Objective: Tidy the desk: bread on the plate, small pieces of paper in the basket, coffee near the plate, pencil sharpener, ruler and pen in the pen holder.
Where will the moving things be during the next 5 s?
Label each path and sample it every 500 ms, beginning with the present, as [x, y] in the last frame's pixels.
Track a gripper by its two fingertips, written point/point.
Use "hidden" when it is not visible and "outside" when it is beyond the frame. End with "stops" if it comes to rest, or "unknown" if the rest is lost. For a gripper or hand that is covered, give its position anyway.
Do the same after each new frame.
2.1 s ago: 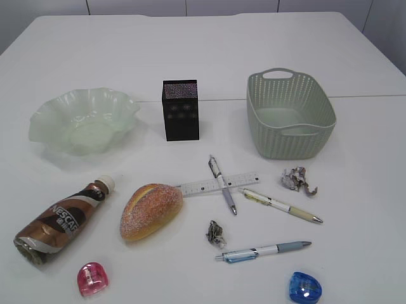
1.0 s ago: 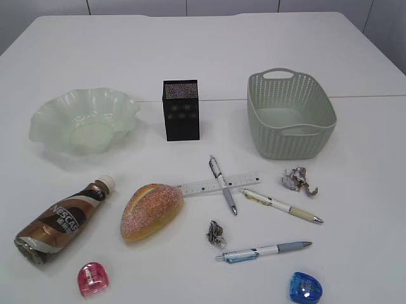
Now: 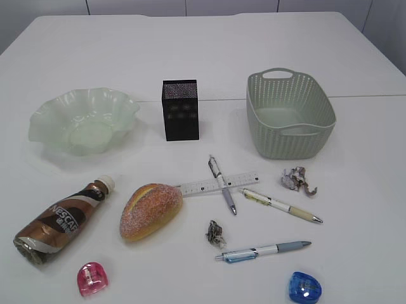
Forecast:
sugared bread roll: [151, 212] [151, 212] [151, 212] [151, 212] [151, 212] [151, 212] [151, 212] [148, 212] [142, 185] [125, 86] [76, 65]
robot's left gripper: outside outside outside [8, 101]/[35, 109] [125, 141]/[148, 158] [143, 175]/[165, 194] [142, 182]/[165, 200] [145, 195]/[165, 211] [148, 182]/[163, 194] [110, 69]/[129, 75] [68, 55]/[87, 58]

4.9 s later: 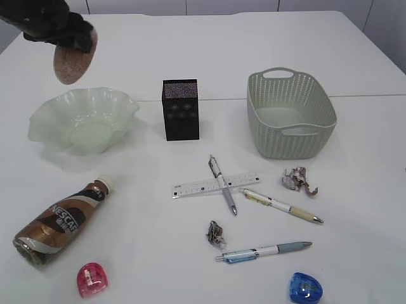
sugared bread roll: [75, 56] [81, 94] [90, 113] [101, 119] [108, 122] stops
robot's left gripper: [68, 44]/[88, 47] [77, 87]/[95, 90] [75, 101]/[101, 105] [68, 90]/[98, 94] [32, 88]/[61, 92] outside/[29, 123] outside outside stops
robot's right gripper: outside outside outside outside [397, 161]/outside [387, 137]/outside [338, 157]/[376, 153] [302, 152]/[334, 149] [292, 159]/[321, 156] [286, 167]/[315, 165] [284, 170]/[312, 169]

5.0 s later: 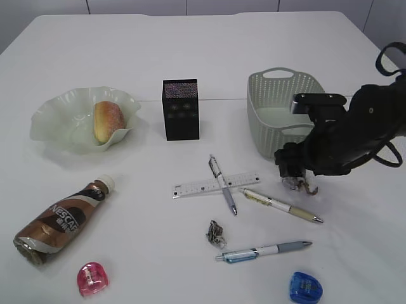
larger crumpled paper scrap: [299, 181] [299, 181] [300, 181] [301, 182] [310, 154] [313, 117] [289, 86] hidden hidden hidden hidden
robot's right gripper: [284, 172]/[312, 170] [281, 172]/[309, 171] [281, 179]/[308, 178] [287, 179]/[301, 178] [293, 167]/[304, 166] [304, 103]/[316, 103] [269, 80]/[283, 81] [259, 92]/[287, 93] [265, 96]/[296, 97] [212, 147]/[244, 140] [205, 202]/[236, 191]

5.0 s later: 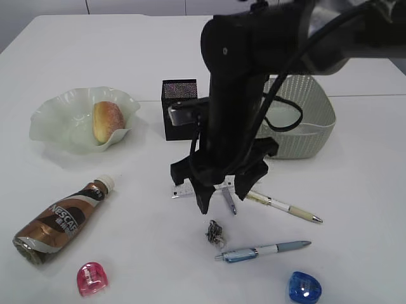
smaller crumpled paper scrap: [216, 234] [216, 234] [216, 234] [214, 235] [213, 237] [209, 231] [213, 168] [251, 106] [281, 83] hidden hidden
robot's right gripper: [205, 206]/[236, 195] [204, 231]/[234, 220] [197, 238]/[227, 229] [199, 238]/[221, 232] [204, 237]/[214, 234] [206, 236]/[212, 234] [203, 168]/[209, 167] [258, 91]/[264, 91] [277, 96]/[296, 94] [284, 104]/[315, 99] [292, 120]/[321, 116]

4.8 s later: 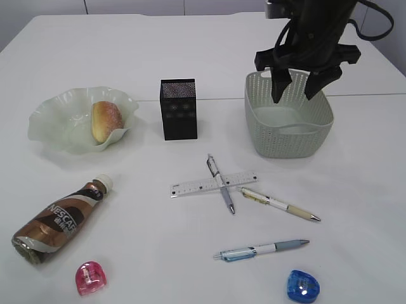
brown Nescafe coffee bottle: [62, 220] [62, 220] [62, 220] [62, 220] [62, 220] [62, 220] [62, 220] [62, 220] [74, 200] [78, 170] [39, 173]
robot's left gripper: outside outside outside/[20, 167] [49, 178]/[76, 195] [59, 188]/[86, 205] [63, 200]/[88, 216] [66, 205]/[85, 217] [69, 206]/[83, 216] [81, 197]/[96, 204] [82, 153]/[100, 159] [38, 154]/[59, 159]
robot's right gripper: [280, 98]/[307, 95] [317, 152]/[348, 147] [352, 173]/[385, 165] [349, 168]/[383, 161] [348, 165]/[381, 157] stops

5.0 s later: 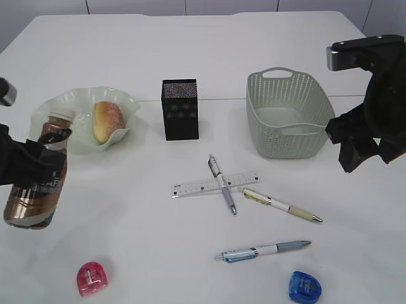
brown Nescafe coffee bottle: [39, 173] [48, 130] [74, 152] [88, 164] [102, 155] [101, 156] [100, 158] [97, 162] stops
robot's left gripper: [38, 154]/[59, 159] [27, 113]/[50, 116] [69, 146]/[88, 150] [82, 154]/[100, 158] [96, 152]/[113, 156] [97, 154]/[115, 158] [91, 151]/[116, 158] [84, 135]/[114, 144] [70, 94]/[103, 104] outside/[29, 48] outside
robot's right gripper: [348, 165]/[380, 157] [351, 168]/[384, 160] [353, 170]/[385, 162] [353, 170]/[385, 162] [351, 168]/[383, 160] [348, 164]/[380, 157] [344, 170]/[376, 162] [344, 171]/[376, 163] stops

